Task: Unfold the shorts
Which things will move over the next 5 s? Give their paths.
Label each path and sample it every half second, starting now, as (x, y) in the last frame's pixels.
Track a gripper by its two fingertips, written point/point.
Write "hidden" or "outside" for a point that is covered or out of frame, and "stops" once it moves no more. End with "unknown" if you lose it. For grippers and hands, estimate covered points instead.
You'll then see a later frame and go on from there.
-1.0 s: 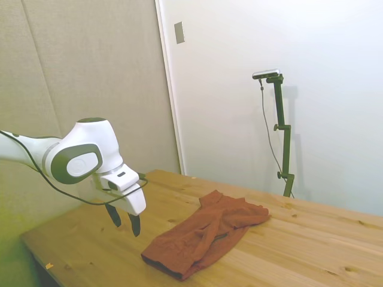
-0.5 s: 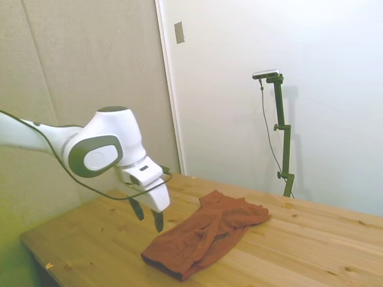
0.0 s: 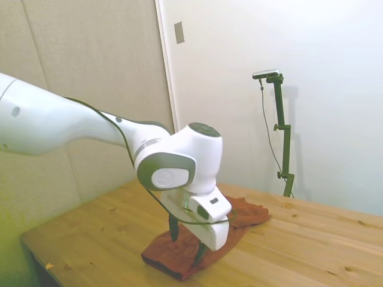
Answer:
rust-red shorts: (203, 233) (203, 233) (203, 233) (202, 233) (202, 233) (201, 233) (192, 230) stops
gripper: (196, 261)/(176, 241) (188, 270)/(169, 247) (182, 269)/(163, 247) (177, 262)/(168, 252) (172, 261)/(169, 259) (163, 246)/(163, 246) (138, 217)/(138, 216) (134, 224)/(131, 222) (127, 216)/(113, 209) (161, 207)/(142, 197) (229, 210)/(212, 198)

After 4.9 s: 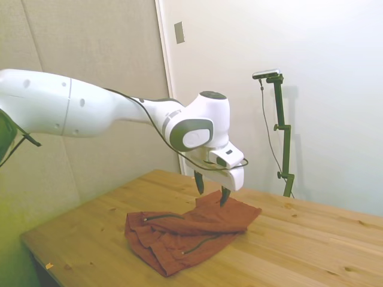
rust-red shorts: (190, 232) (190, 232) (190, 232) (190, 232) (190, 232) (190, 232) (190, 230) (189, 227) (186, 224) stops
gripper: (223, 205)/(204, 193) (238, 228)/(225, 212) (242, 236)/(228, 219) (237, 231)/(225, 217) (235, 223)/(231, 217) (230, 222)/(230, 222) (203, 191)/(203, 191) (183, 173)/(183, 173) (173, 170)/(173, 170) (174, 169)/(170, 167) (189, 179)/(178, 177)

